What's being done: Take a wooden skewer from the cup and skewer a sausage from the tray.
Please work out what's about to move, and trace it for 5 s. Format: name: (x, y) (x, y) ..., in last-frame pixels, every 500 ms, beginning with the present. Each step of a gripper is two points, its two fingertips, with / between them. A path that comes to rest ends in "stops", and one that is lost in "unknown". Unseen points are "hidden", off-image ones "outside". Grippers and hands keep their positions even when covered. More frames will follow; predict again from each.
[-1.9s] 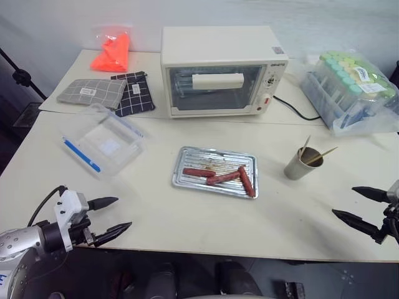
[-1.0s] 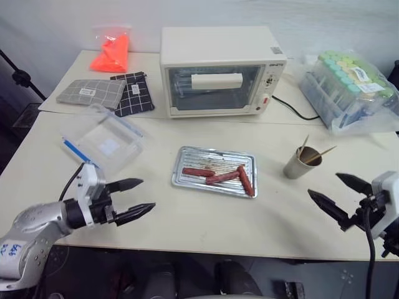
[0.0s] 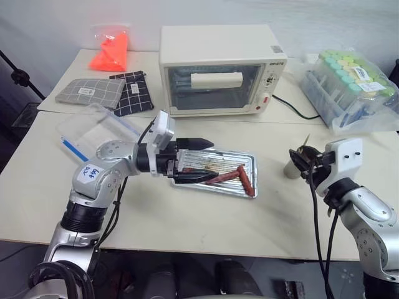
wooden skewer: (300, 154) (296, 158) (318, 116) (273, 95) (265, 88) (269, 82) (269, 80) (268, 80) (271, 79) (264, 75) (213, 112)
left gripper: (214, 145)/(219, 174) (218, 140)/(223, 171) (219, 138)/(225, 168) (230, 103)/(247, 132) (243, 84)/(260, 107) (257, 76)/(267, 89) (259, 85)/(264, 90) (259, 84)/(265, 92) (261, 84)/(266, 88) (245, 87)/(249, 91) (194, 117)/(198, 122)
right gripper: (289, 149)/(300, 146) (295, 146)/(300, 144) (331, 90)/(334, 86) (296, 67)/(298, 63) (291, 63)/(292, 58) (298, 59)/(299, 54) (299, 57)/(300, 51) (298, 57)/(299, 51) (299, 55)/(301, 50) (306, 59)/(307, 53) (265, 135)/(278, 127)

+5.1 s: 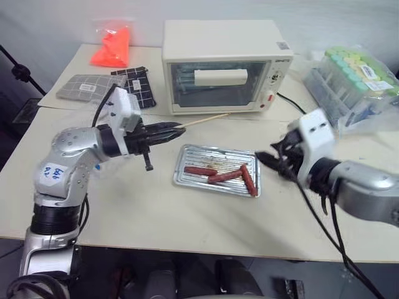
wooden skewer: (201, 121) (199, 128) (201, 123) (203, 119) (204, 117) (204, 118) (204, 121) (199, 129) (199, 143) (205, 150) (214, 147)
red sausage: (246, 181) (246, 181) (248, 181) (249, 181) (250, 182) (250, 179) (249, 173) (255, 159) (263, 159) (264, 158) (259, 155)
left gripper: (183, 125)/(186, 130) (182, 130)/(185, 136) (183, 126)/(186, 131) (183, 123)/(186, 128) (184, 120)/(188, 126) (185, 121)/(188, 127) (185, 124)/(189, 130) (182, 129)/(185, 135) (182, 139)/(184, 146) (187, 144)/(189, 150) (195, 141)/(196, 147)
right gripper: (254, 153)/(271, 145) (240, 182)/(251, 172) (239, 182)/(251, 176) (243, 183)/(251, 178) (245, 183)/(252, 178) (245, 180)/(251, 174) (244, 175)/(250, 168) (246, 160)/(252, 153) (255, 162)/(259, 152) (256, 163)/(260, 152) (252, 159)/(255, 149)

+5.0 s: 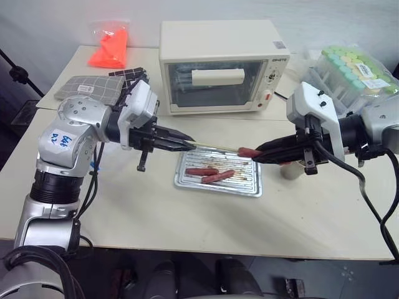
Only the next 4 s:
wooden skewer: (214, 147) (223, 151) (247, 158) (212, 145) (151, 123) (93, 119) (89, 131) (96, 136) (104, 142)
red sausage: (259, 155) (254, 157) (289, 170) (239, 144) (169, 111) (98, 103) (91, 116) (97, 122) (102, 128)
left gripper: (195, 141)/(196, 147) (204, 145)/(206, 151) (226, 151)/(228, 157) (192, 143)/(194, 149) (139, 130)/(142, 133) (89, 130)/(93, 130) (76, 139)/(83, 138) (58, 134)/(71, 135) (40, 130)/(59, 133)
right gripper: (252, 159)/(255, 149) (246, 161)/(249, 151) (235, 170)/(238, 153) (238, 160)/(241, 138) (237, 138)/(244, 111) (231, 133)/(241, 102) (230, 138)/(239, 106) (230, 141)/(239, 110) (231, 145)/(238, 113)

